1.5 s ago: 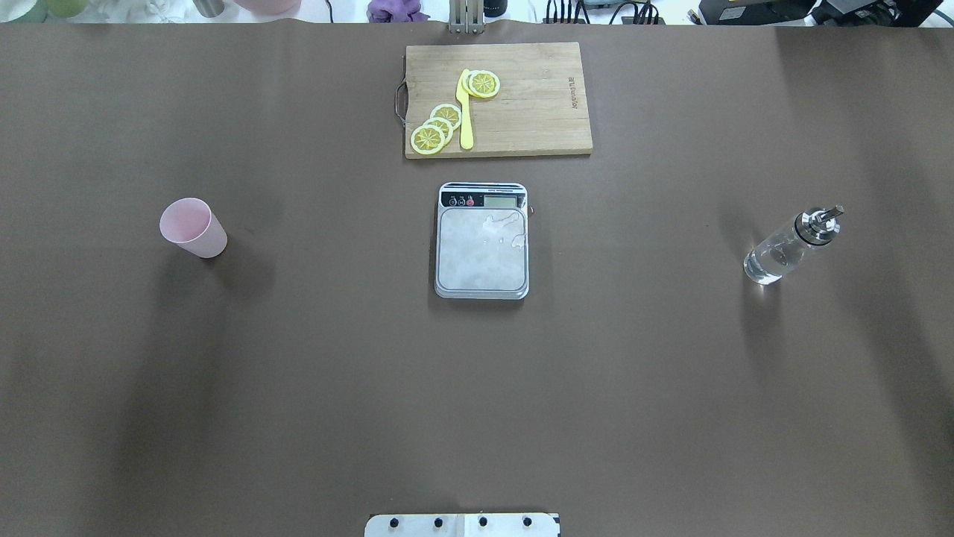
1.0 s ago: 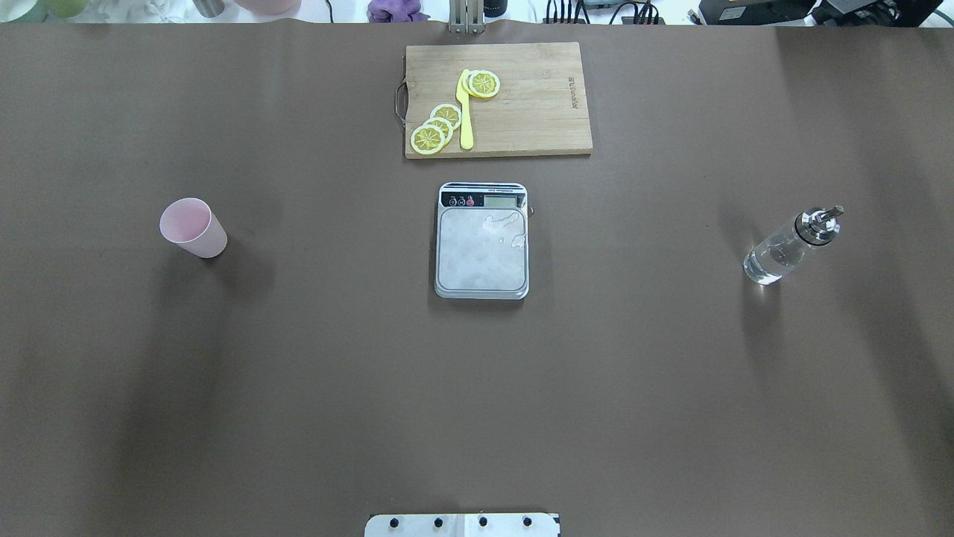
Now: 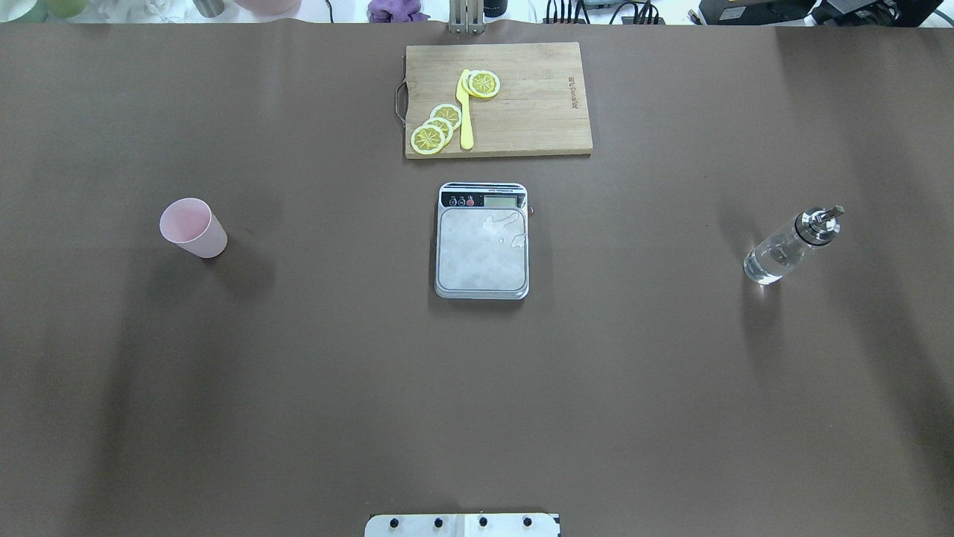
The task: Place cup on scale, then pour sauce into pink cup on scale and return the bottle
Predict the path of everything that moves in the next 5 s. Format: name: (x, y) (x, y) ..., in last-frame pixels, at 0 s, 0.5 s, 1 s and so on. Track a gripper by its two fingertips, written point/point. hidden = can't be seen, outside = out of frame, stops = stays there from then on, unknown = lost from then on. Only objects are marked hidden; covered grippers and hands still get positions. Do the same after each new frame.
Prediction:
pink plastic cup: (194, 228) (194, 228) (194, 228) (194, 228) (194, 228) (194, 228) (194, 228) (198, 226) (208, 220) (272, 194) (344, 191)
robot's left gripper: outside outside outside outside (91, 166)/(140, 173) (133, 191)/(179, 199) (160, 209)/(189, 215) (171, 214)/(181, 216) (182, 210)/(183, 210) (247, 185)/(248, 185) (318, 184)/(320, 184)

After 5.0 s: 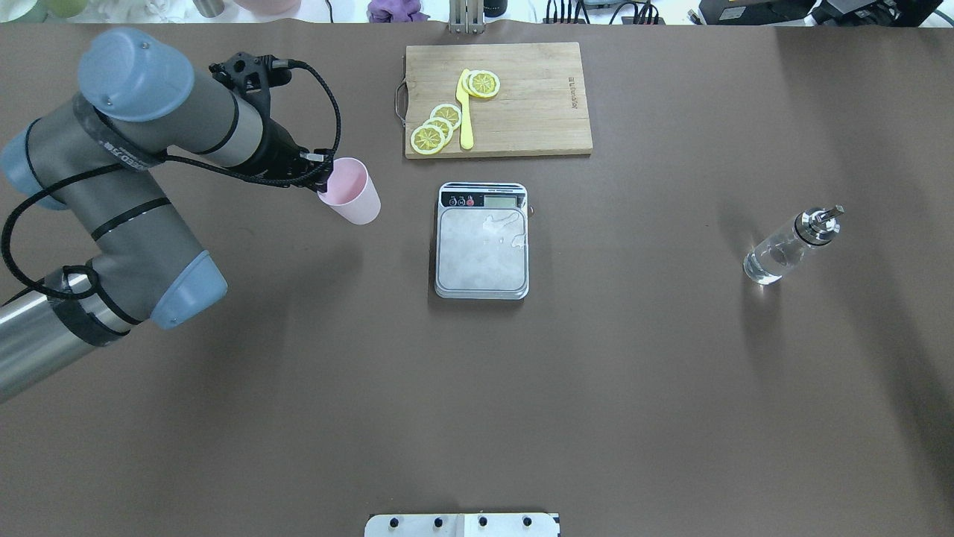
pink plastic cup: (350, 191) (407, 191) (455, 192) (478, 198) (480, 217) (482, 226) (485, 230) stops
robot's left gripper: (323, 185)/(324, 185) (381, 189)/(382, 189) (435, 183)/(436, 183) (451, 185)/(452, 185) (457, 206)/(458, 206) (458, 216)/(460, 216) (461, 219)/(462, 219) (463, 223)/(465, 223) (462, 222)/(469, 223) (439, 208)/(491, 216) (326, 160)/(387, 178)

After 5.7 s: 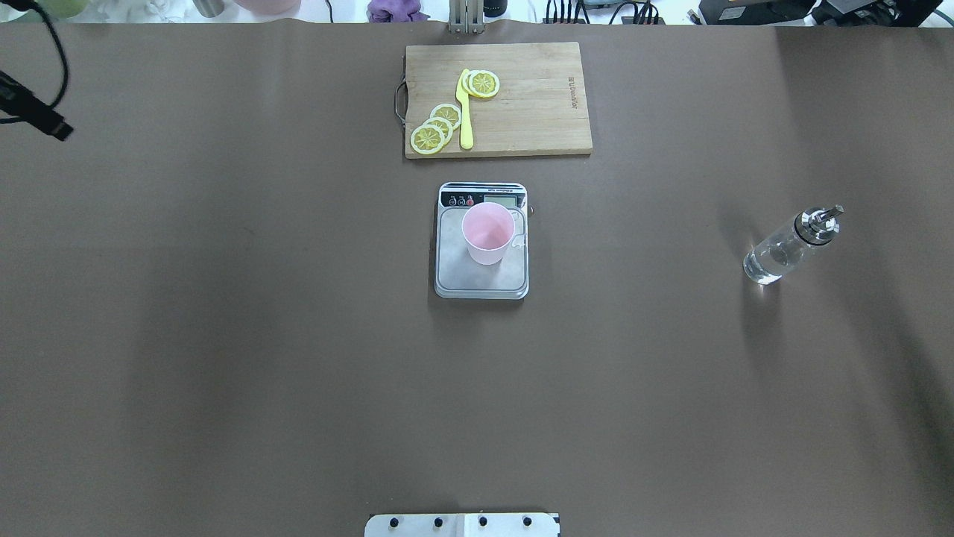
robot's left gripper: (13, 99)/(65, 133) outside outside outside outside outside outside stops
robot's right gripper: outside outside outside (913, 267)/(938, 223) (849, 268)/(873, 225) (807, 268)/(834, 228) (792, 266)/(818, 227) (780, 272)/(806, 233) (771, 277)/(796, 239) (757, 271)/(782, 233) (754, 270)/(779, 232)

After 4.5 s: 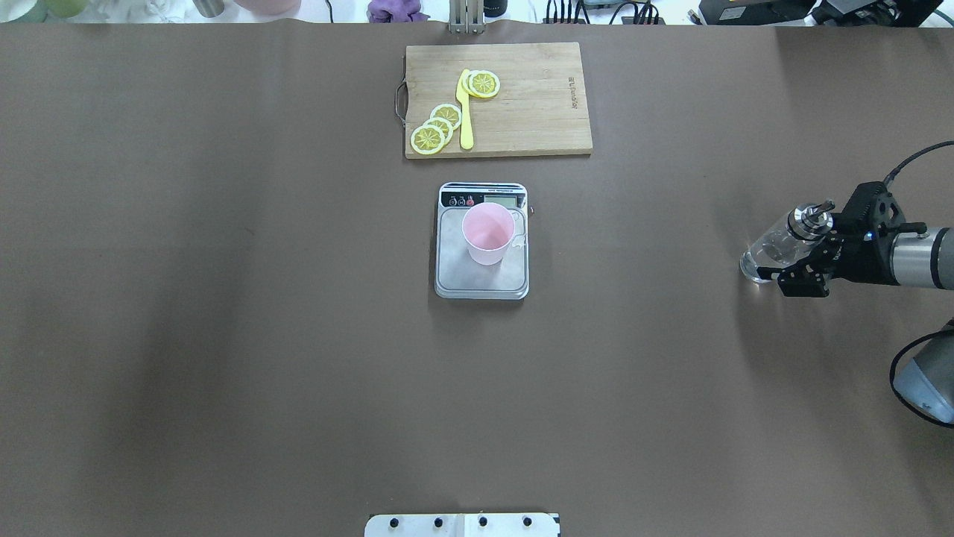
clear glass bottle with metal spout: (786, 243) (784, 240) (785, 237) (786, 233) (786, 228) (776, 210) (754, 195) (710, 202) (664, 214) (633, 228) hidden
robot's right gripper: (758, 271)/(783, 234) (754, 270)/(779, 232) (756, 269)/(774, 237) (757, 263)/(772, 235) (757, 250)/(773, 223) (745, 233)/(765, 208) (727, 219)/(752, 195) (686, 234)/(711, 205) (657, 243)/(681, 211) (631, 255)/(654, 221) (620, 265)/(642, 229)

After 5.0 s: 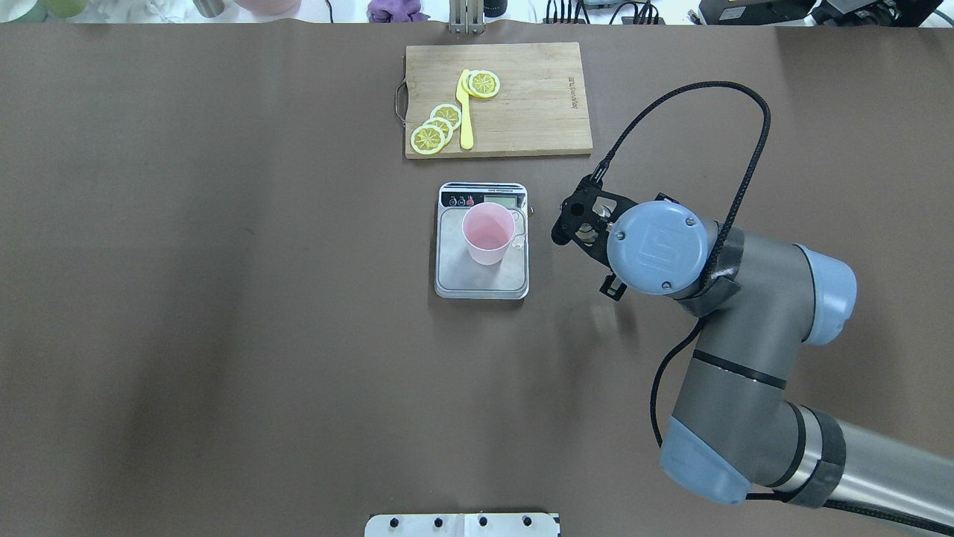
clear glass bottle with metal spout: hidden hidden hidden (615, 230) (602, 222) (595, 212) (596, 207) stops
robot's right gripper: (621, 266)/(643, 230) (630, 268)/(650, 230) (639, 261)/(654, 220) (632, 250)/(643, 208) (624, 241)/(633, 198) (627, 233)/(635, 188) (626, 227)/(632, 181) (638, 225)/(643, 178) stops

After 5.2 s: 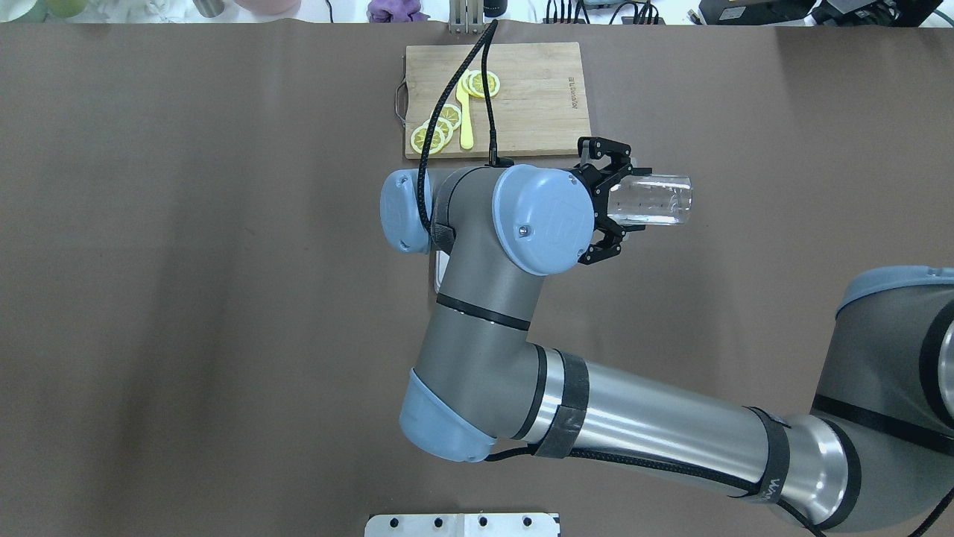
clear glass bottle with metal spout: (599, 201) (593, 200) (599, 201) hidden hidden (674, 124) (707, 122) (731, 144) (747, 164) (747, 181) (745, 196)
robot's right gripper: (640, 223)/(645, 175) (626, 222)/(633, 176) (622, 228)/(633, 184) (631, 220)/(649, 178) (639, 189)/(662, 150) (673, 153)/(697, 117) (697, 157)/(719, 123) (714, 178)/(734, 144) (727, 195)/(746, 163) (721, 206)/(740, 177) (716, 221)/(733, 194)

